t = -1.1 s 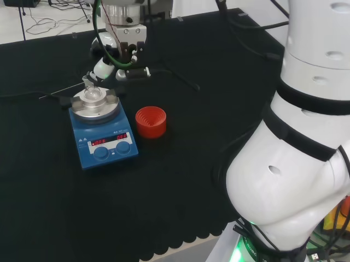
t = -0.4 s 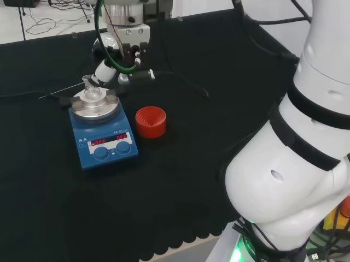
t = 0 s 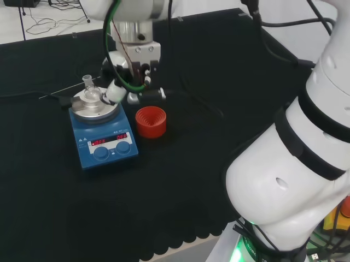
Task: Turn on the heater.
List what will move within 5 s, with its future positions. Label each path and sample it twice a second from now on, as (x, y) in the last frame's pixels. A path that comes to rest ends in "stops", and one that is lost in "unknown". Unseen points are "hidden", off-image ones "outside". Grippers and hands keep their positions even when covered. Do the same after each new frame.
robot's hand: (112, 91) (120, 121) (122, 131) (117, 133) (119, 144) (121, 148) (120, 150) (120, 151) stops

